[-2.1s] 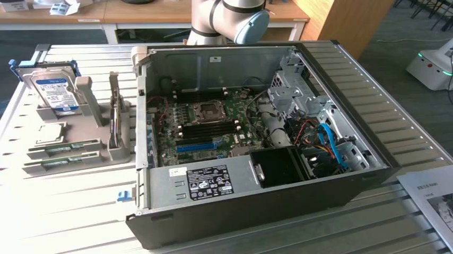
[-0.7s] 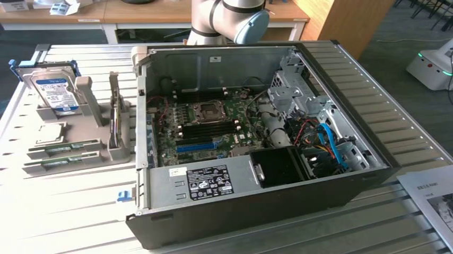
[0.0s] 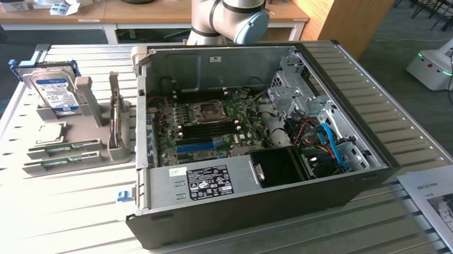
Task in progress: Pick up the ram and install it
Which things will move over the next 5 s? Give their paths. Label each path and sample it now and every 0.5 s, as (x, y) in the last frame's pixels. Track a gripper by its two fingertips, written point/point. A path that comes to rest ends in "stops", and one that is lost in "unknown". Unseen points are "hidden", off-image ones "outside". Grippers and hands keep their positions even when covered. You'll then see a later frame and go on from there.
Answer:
black robot gripper: outside outside (3, 53)/(4, 51) (6, 58)/(7, 56) (9, 63)/(10, 60) (12, 68)/(13, 65) (12, 68)/(13, 65) (14, 70)/(15, 68) (17, 75)/(18, 73) (20, 80)/(21, 77) (23, 84)/(24, 81)

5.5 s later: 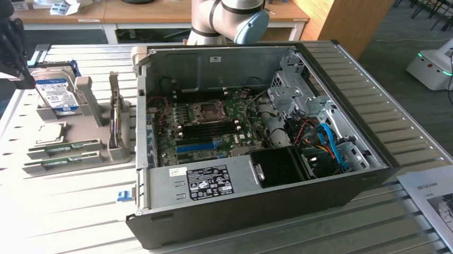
black robot gripper: (26, 88)/(27, 85) (29, 92)/(29, 89) (31, 95)/(31, 92) (33, 97)/(33, 95) (33, 97)/(33, 95) (31, 100)/(34, 92) (30, 101)/(35, 90) (30, 101)/(35, 90) (30, 104)/(34, 93) (29, 106)/(32, 95) (28, 109)/(31, 97)

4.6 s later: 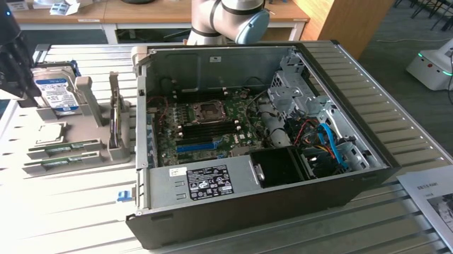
black robot gripper: (28, 107)/(32, 95) (27, 109)/(31, 98) (27, 110)/(30, 99) (27, 111)/(30, 99) (28, 113)/(32, 101) (29, 114)/(33, 103) (31, 116)/(34, 105) (32, 118)/(36, 107) (34, 120)/(38, 109) (36, 123)/(39, 112) (37, 125)/(41, 114)

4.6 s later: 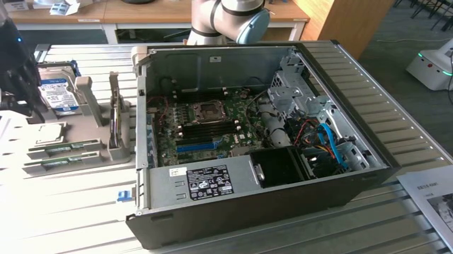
black robot gripper: (36, 123)/(40, 112) (38, 125)/(41, 114) (39, 127)/(43, 116) (40, 129)/(44, 118) (42, 131)/(46, 120) (44, 133)/(47, 122) (45, 135)/(49, 124) (47, 137)/(50, 126) (48, 139)/(52, 128) stops

